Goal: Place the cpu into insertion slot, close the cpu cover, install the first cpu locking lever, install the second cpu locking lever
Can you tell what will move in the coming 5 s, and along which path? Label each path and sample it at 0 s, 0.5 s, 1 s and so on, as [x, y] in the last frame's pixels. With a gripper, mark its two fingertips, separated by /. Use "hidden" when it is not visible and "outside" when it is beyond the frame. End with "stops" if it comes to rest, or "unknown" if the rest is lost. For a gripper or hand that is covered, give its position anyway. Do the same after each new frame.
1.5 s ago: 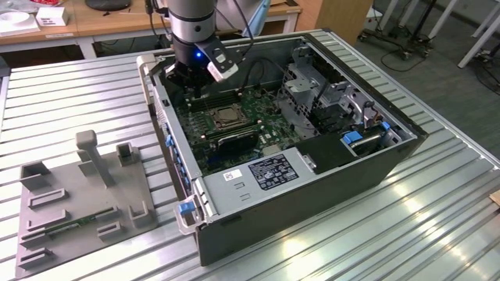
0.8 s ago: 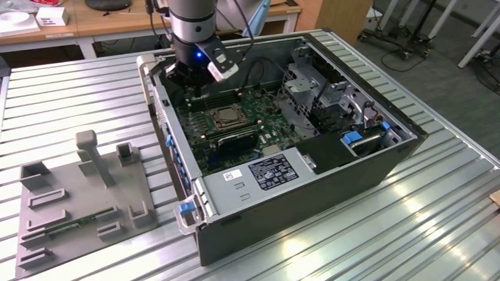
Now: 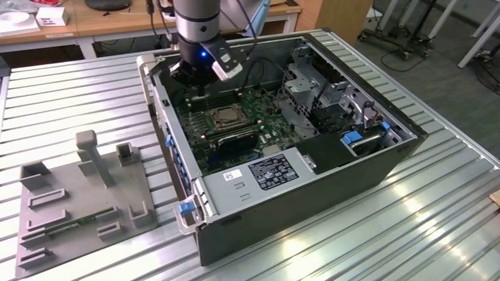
metal cpu locking lever: [207, 102] [211, 101] [214, 101] [216, 100] stops
gripper: [203, 97]/[202, 97] [207, 96]/[206, 96] [210, 95]/[210, 95] [211, 95]/[211, 95] [211, 95]/[211, 95] [212, 95]/[212, 95] [212, 95]/[212, 95] [214, 94]/[213, 94] [215, 95]/[215, 96] stops

